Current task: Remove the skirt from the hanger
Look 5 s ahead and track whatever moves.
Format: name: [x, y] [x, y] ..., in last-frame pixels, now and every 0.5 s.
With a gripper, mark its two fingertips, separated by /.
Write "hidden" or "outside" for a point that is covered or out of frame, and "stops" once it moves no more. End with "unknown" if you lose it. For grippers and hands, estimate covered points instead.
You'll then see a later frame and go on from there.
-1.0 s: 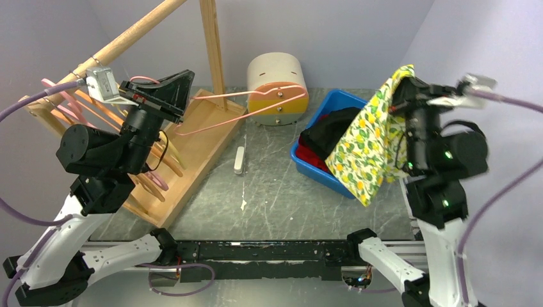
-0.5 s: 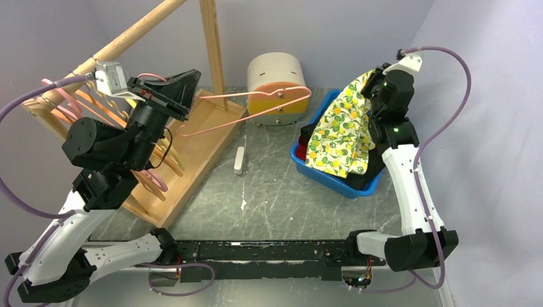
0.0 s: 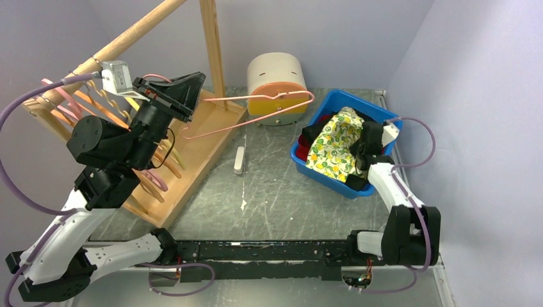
pink wire hanger: [232, 108] [243, 113] [254, 118] [264, 124] [262, 128] [264, 120] [257, 106] [227, 84] [182, 65] [163, 76] [155, 89]
robot's left gripper: [204, 73]/[204, 73] [232, 78]/[232, 79] [249, 80]/[250, 80] [257, 90]/[257, 90] [255, 99]/[256, 99] [244, 94]/[259, 107] [227, 92]/[249, 112] [204, 94]/[222, 122] [193, 94]/[208, 128] [207, 93]/[221, 126] [215, 91]/[231, 121]
robot's right gripper: [356, 147]/[357, 147] [360, 117]/[379, 130] [349, 114]/[379, 107] [325, 141]/[347, 120] [316, 142]/[318, 139] [315, 139]/[315, 139] [313, 125]/[313, 125] [280, 98]/[280, 98] [232, 77]/[232, 77] [214, 116]/[214, 116] [211, 127]/[215, 123]

